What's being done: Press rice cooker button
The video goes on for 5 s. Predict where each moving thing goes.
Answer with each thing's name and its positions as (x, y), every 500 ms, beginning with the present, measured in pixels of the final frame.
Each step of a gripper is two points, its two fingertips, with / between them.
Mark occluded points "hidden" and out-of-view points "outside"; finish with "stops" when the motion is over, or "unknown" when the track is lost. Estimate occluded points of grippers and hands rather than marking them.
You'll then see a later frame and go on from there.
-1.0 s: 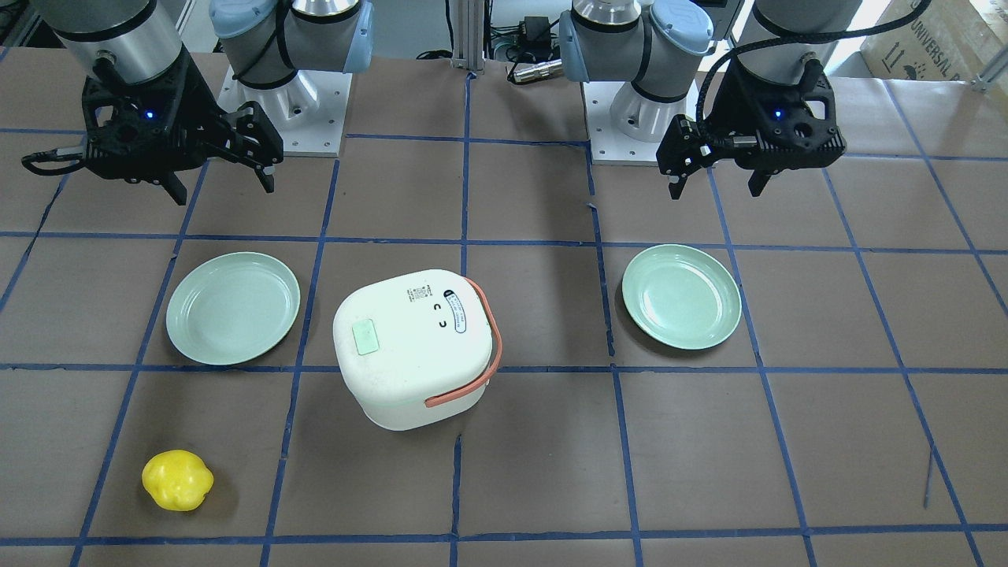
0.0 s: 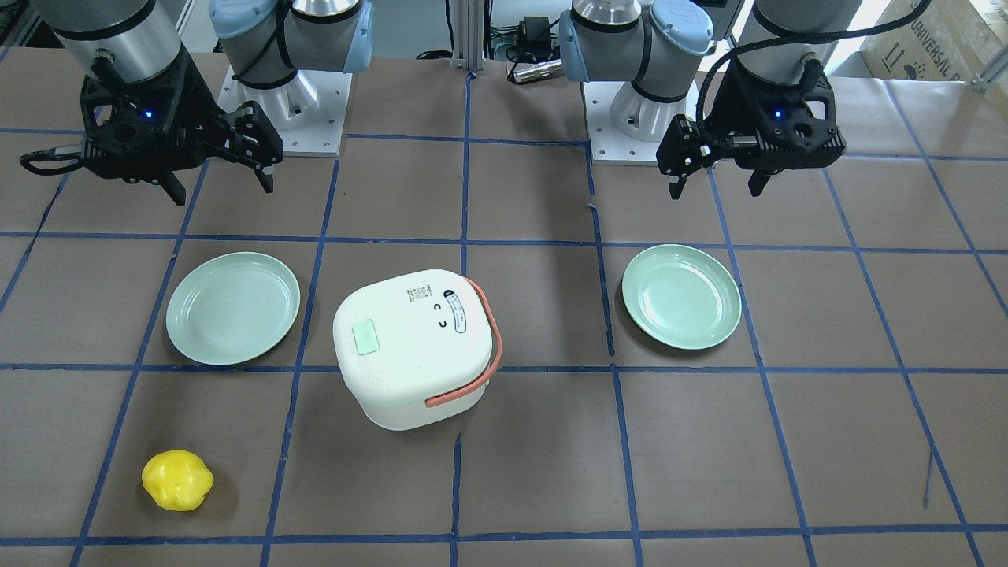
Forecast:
robot's right gripper: (266, 190)/(186, 200) (263, 202)/(202, 210) (263, 224)/(262, 224) (305, 281)/(305, 281) (317, 335)/(316, 335) (340, 338)/(340, 338) (352, 331)/(352, 331) (355, 330)/(355, 331) (361, 332)/(361, 333) (362, 341)/(362, 341) (362, 344)/(362, 344)

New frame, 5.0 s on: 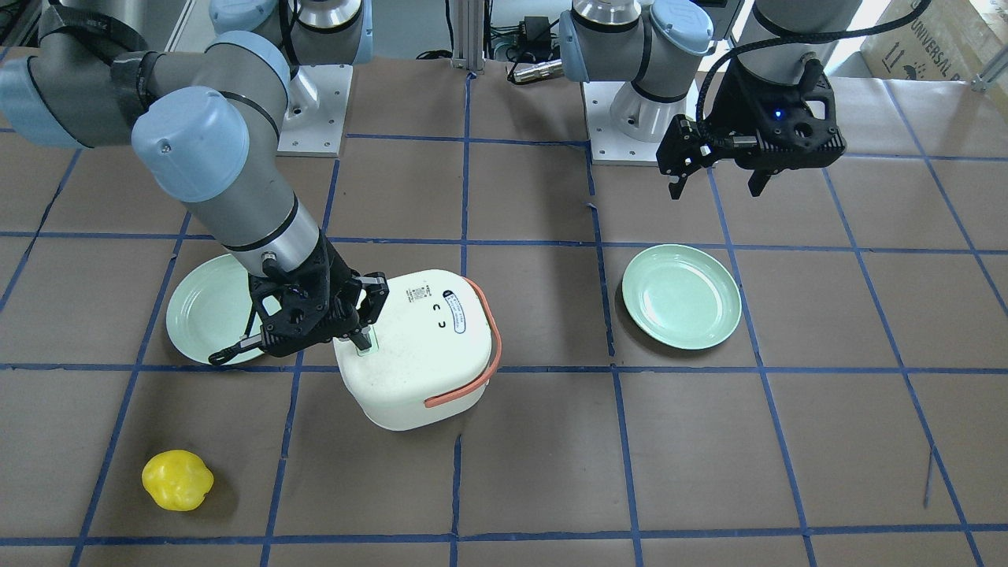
robot's right gripper: (362, 344)/(362, 344) (362, 347)/(362, 347) (360, 324)/(354, 326) (349, 263)/(297, 279) (287, 217)/(205, 231) (255, 190)/(171, 200) (256, 178)/(173, 188) stops

